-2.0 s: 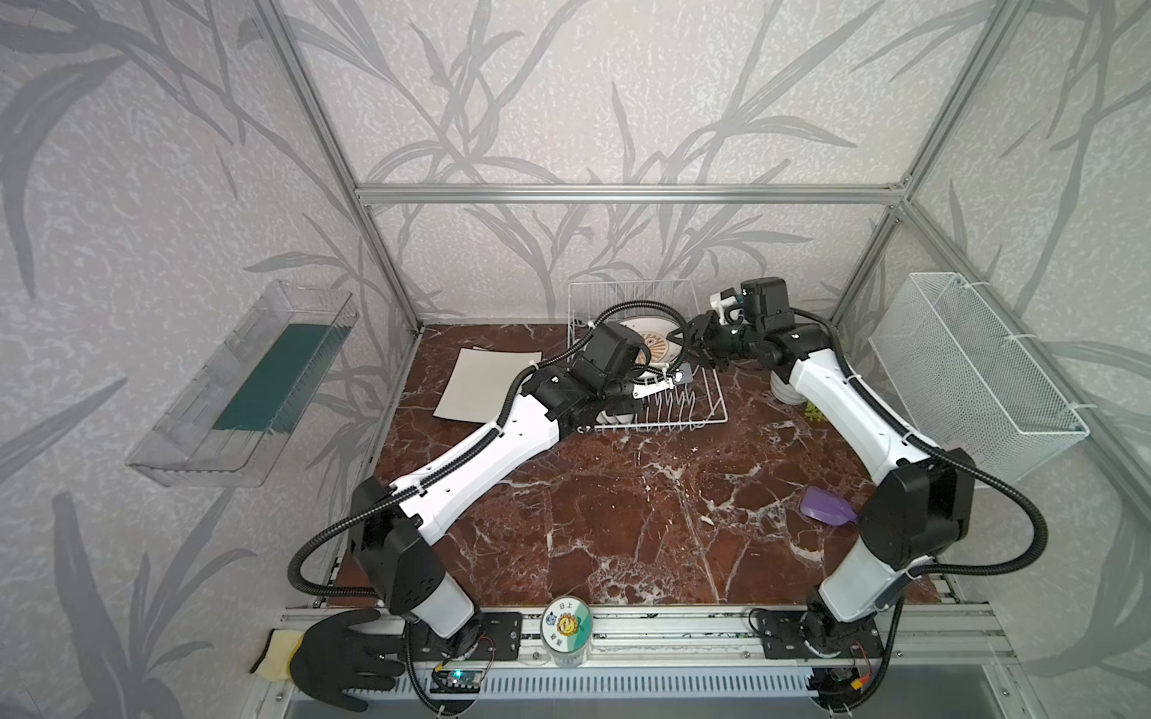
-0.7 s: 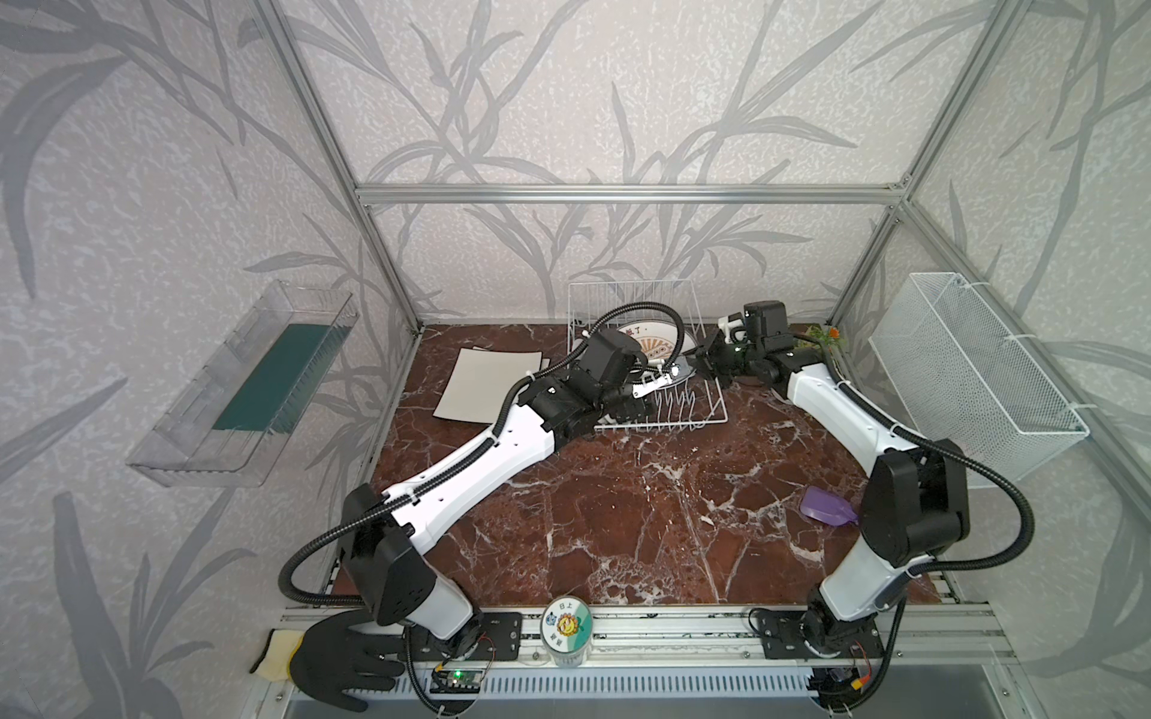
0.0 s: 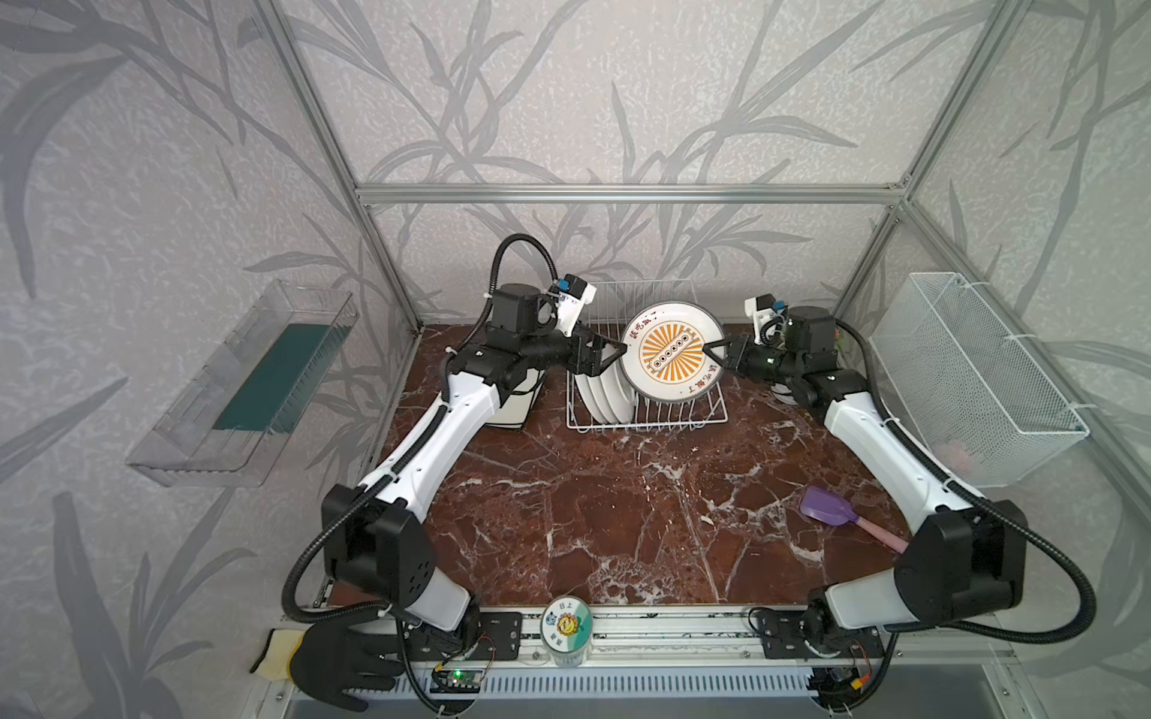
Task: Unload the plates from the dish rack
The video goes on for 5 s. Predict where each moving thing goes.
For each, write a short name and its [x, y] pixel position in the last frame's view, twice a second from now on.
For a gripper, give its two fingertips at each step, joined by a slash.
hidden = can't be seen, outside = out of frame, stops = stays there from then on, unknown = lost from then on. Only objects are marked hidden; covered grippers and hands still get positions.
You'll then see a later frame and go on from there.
white plate with orange sunburst: [674, 351] [668, 351] [666, 349] [665, 349] [630, 354] [581, 362] [538, 411] [531, 466] [530, 471] stops
robot's left gripper: [599, 336]/[626, 349] [618, 344]/[636, 348] [625, 351]/[633, 352] [628, 352]/[629, 352] [618, 347]/[619, 347] [554, 362]/[556, 362] [506, 429]/[507, 428] [502, 489]/[503, 488] [505, 496]/[506, 495] [508, 495]/[509, 493] [505, 506]/[514, 486]
robot's right gripper: [704, 347]/[707, 349] [699, 345]/[701, 346] [697, 342]/[699, 343] [695, 343]/[697, 343] [690, 348]/[702, 352] [699, 347]/[729, 346] [702, 351]/[734, 347] [706, 354]/[740, 348] [705, 359]/[738, 355] stops

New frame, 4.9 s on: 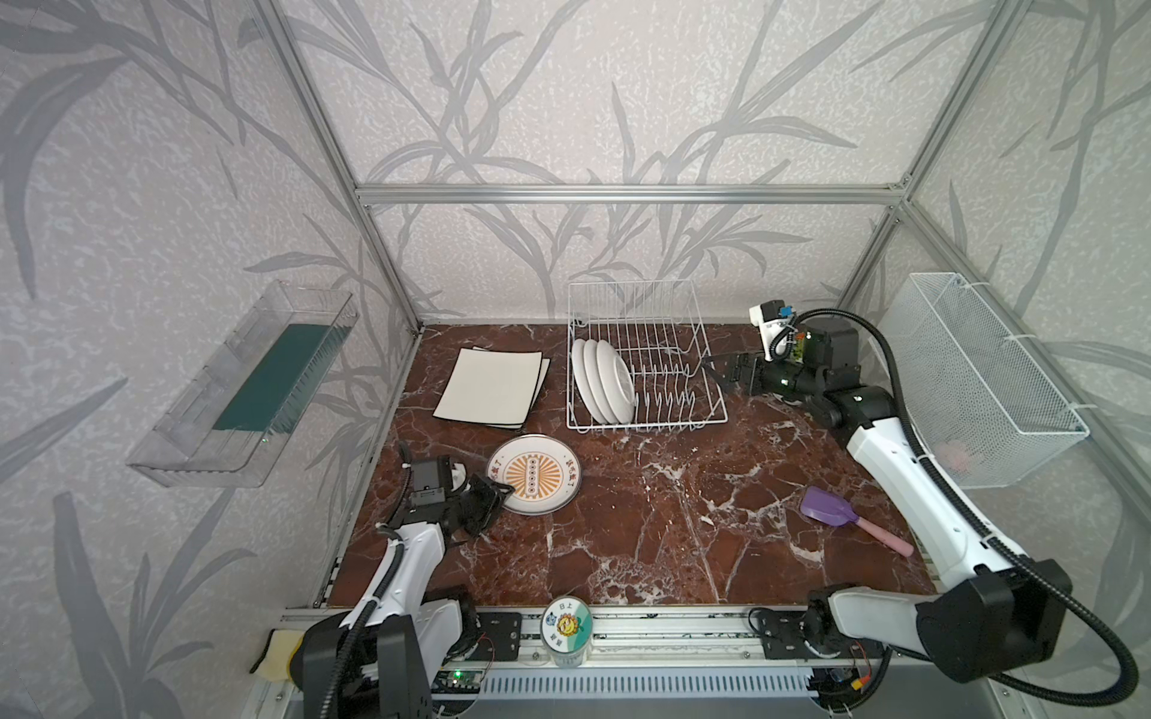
white plate with orange sunburst: [590, 381] [590, 381] [590, 381] [590, 381] [590, 381] [590, 381] [590, 381] [593, 380] [596, 379] [588, 370] [578, 359]
robot's left gripper: [508, 501]/[513, 490] [498, 523]/[516, 483] [465, 478]/[492, 440] [483, 410]/[519, 389] [529, 383]/[559, 369] [556, 378]/[578, 369] [573, 371]/[583, 366] [589, 365]/[591, 364] [592, 363]/[593, 362] [590, 354]/[591, 354] [579, 342]/[580, 341]
robot's right gripper: [703, 361]/[735, 357] [702, 361]/[734, 357] [698, 363]/[730, 359] [673, 385]/[703, 371] [668, 393]/[699, 377] [669, 392]/[701, 377] [670, 393]/[703, 377] stops

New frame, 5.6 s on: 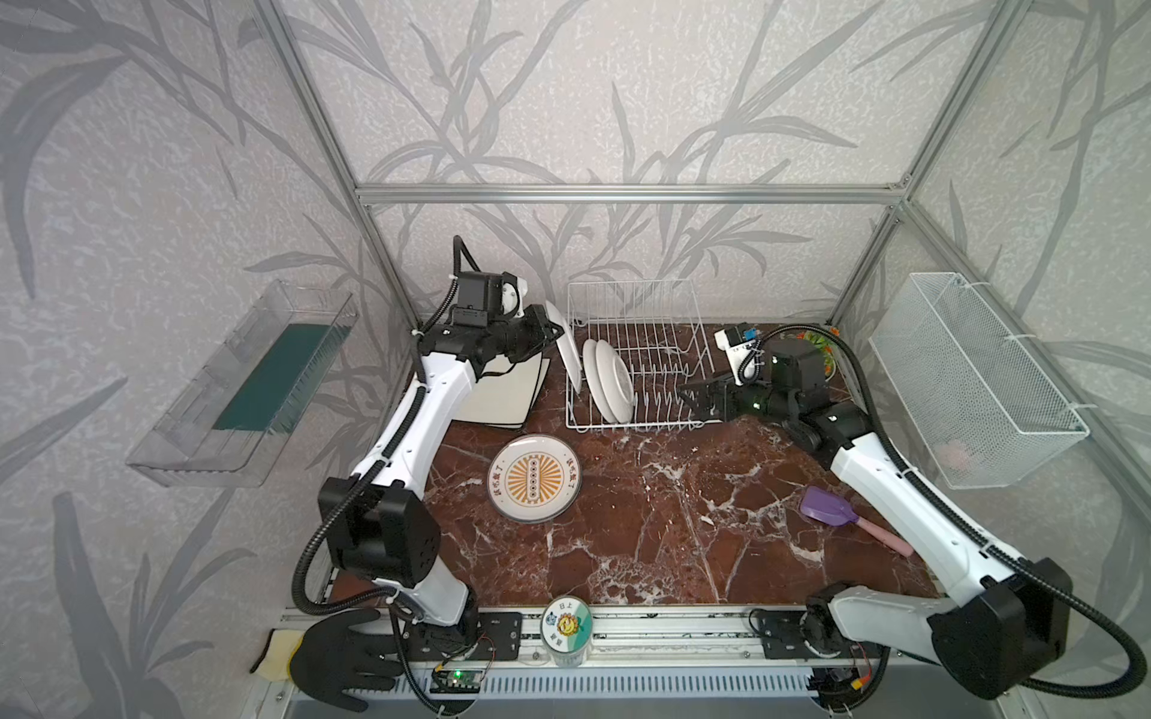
white plate with orange sunburst: [565, 345] [580, 339] [595, 333] [616, 342] [622, 349] [618, 350] [635, 351] [637, 362] [629, 368] [600, 379] [570, 390]
robot's left gripper: [561, 331]/[562, 330] [571, 317]/[572, 317] [607, 353]/[608, 354] [614, 378]/[615, 380] [618, 385]/[618, 386] [617, 389]/[617, 390] [582, 343]/[609, 389] [559, 345]/[592, 355] [590, 359]/[603, 358] [591, 373]/[591, 372] [531, 400]/[532, 399]
robot's right gripper: [678, 390]/[712, 377] [679, 369]/[714, 369] [672, 325]/[701, 340] [662, 321]/[685, 345] [649, 343]/[660, 355] [653, 350]/[655, 353] [665, 351]/[667, 353] [675, 354]/[677, 355] [667, 357]/[669, 358] [662, 358]/[670, 359] [672, 363]/[700, 357]

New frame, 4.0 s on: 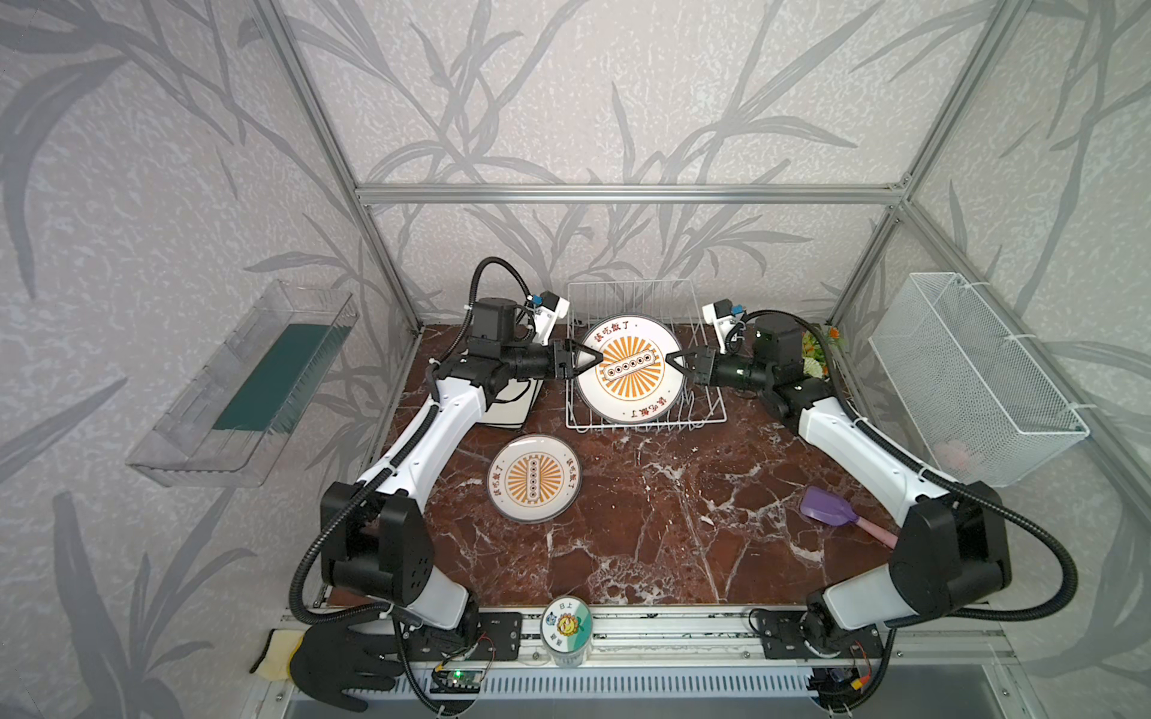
white plate with orange sunburst: [629, 368] [600, 379] [570, 390] [551, 428] [537, 453] [528, 461] [525, 473] [530, 477] stops
robot's left gripper: [590, 359]/[603, 358] [591, 373]/[591, 372] [531, 400]/[532, 399] [508, 466]/[509, 465] [510, 466]/[510, 465] [494, 475]/[494, 474] [497, 497]/[498, 496] [502, 496]/[503, 495] [499, 500]/[506, 486] [496, 518]/[514, 478] [470, 478]/[496, 440]
robot's right gripper: [667, 357]/[669, 358] [662, 358]/[670, 359] [672, 363]/[700, 357] [685, 371]/[716, 358] [682, 381]/[712, 367] stops

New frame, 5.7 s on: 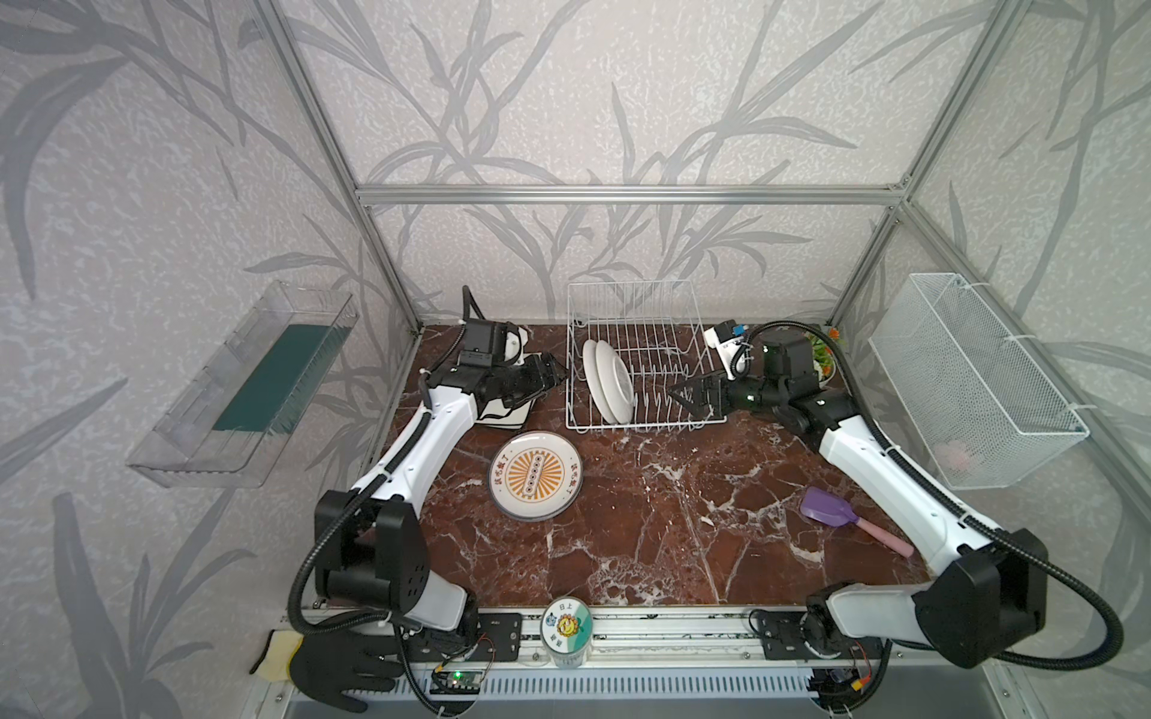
white plate with orange sunburst: [602, 381] [602, 381] [603, 381] [604, 379] [604, 375] [595, 361] [579, 341] [577, 324] [594, 319] [618, 331] [623, 340]
robot's left gripper: [542, 389]/[569, 374] [576, 374]/[591, 365] [590, 367]/[596, 363] [601, 362]/[602, 361] [601, 356]/[602, 355] [593, 342]/[593, 341] [575, 325]/[576, 324] [569, 309]/[570, 308] [600, 327]/[602, 327] [618, 373]/[619, 375] [621, 374]/[621, 375]
robot's right gripper: [669, 390]/[699, 379] [671, 388]/[703, 378] [673, 390]/[706, 379] [674, 391]/[707, 380] [676, 389]/[710, 378] [681, 385]/[715, 374] [683, 385]/[717, 374] [682, 380]/[716, 374] [681, 345]/[711, 351] [677, 313]/[702, 334] [658, 330]/[679, 350]

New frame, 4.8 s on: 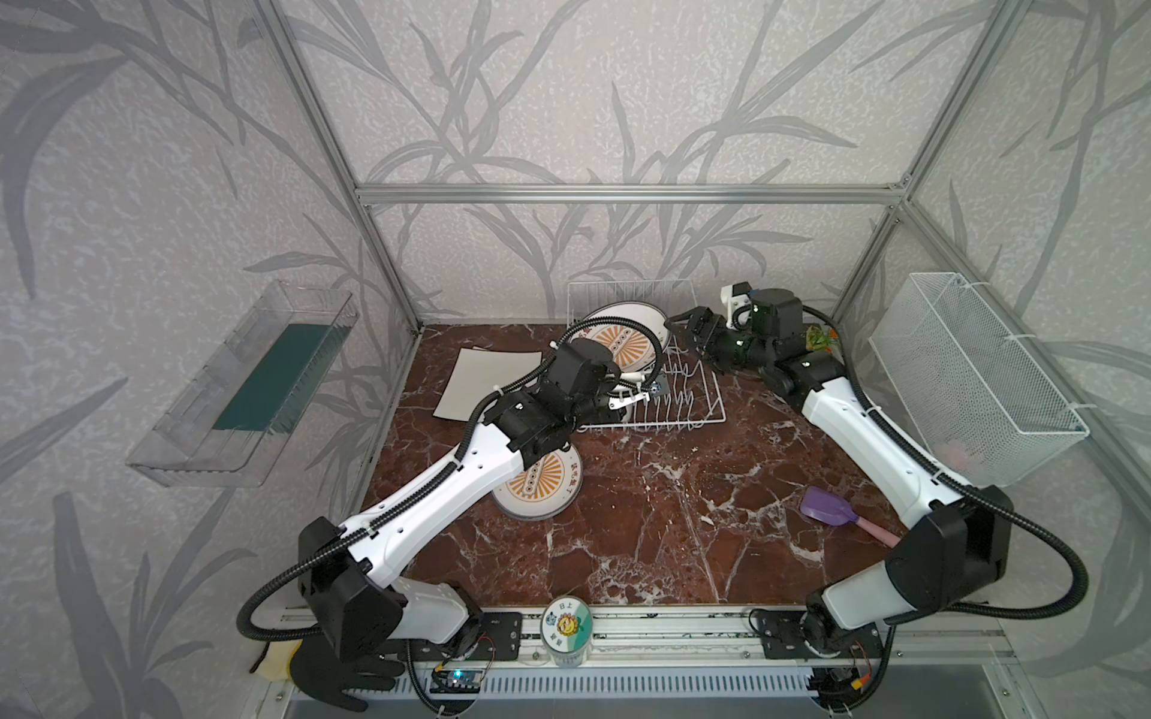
white plate with orange sunburst: [622, 338] [624, 343] [624, 344] [644, 345] [654, 347] [658, 349] [651, 352] [645, 346] [586, 354] [533, 414] [529, 470]
robot's left gripper: [621, 376]/[621, 377] [622, 381]/[623, 382] [625, 385]/[626, 386] [601, 351]/[624, 395] [572, 343]/[604, 354] [602, 346]/[620, 345] [614, 344]/[618, 343] [612, 341]/[613, 341] [559, 345]/[560, 345] [484, 431]/[485, 430] [495, 488]/[496, 487]
robot's right gripper: [665, 323]/[688, 345] [652, 338]/[666, 351] [654, 345]/[656, 347] [675, 343]/[677, 345] [700, 339]/[702, 341] [692, 342]/[693, 344] [684, 344]/[686, 345] [677, 344]/[689, 350] [689, 349]/[717, 341] [697, 373]/[727, 356] [698, 375]/[730, 357]

